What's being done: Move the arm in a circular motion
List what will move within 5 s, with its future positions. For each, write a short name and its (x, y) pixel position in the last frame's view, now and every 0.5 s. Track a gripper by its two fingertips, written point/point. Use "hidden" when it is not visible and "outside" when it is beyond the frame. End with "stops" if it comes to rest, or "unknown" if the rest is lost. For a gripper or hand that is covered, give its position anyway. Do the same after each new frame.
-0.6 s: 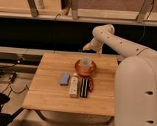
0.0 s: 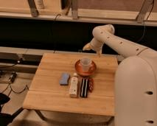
robot's right gripper: (84, 51)/(98, 56) (84, 51)/(98, 56) (84, 51)/(98, 56) (85, 50)/(99, 55) (72, 46)/(87, 47) (61, 52)/(77, 50) (80, 59)/(96, 59) (97, 51)/(113, 54) (83, 47)/(98, 48) (67, 49)/(82, 47) (67, 58)/(83, 54)

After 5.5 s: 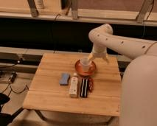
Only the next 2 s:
robot's right gripper: (89, 62)/(106, 62) (98, 53)/(114, 55) (73, 51)/(88, 49) (65, 55)/(80, 52) (82, 57)/(98, 57)

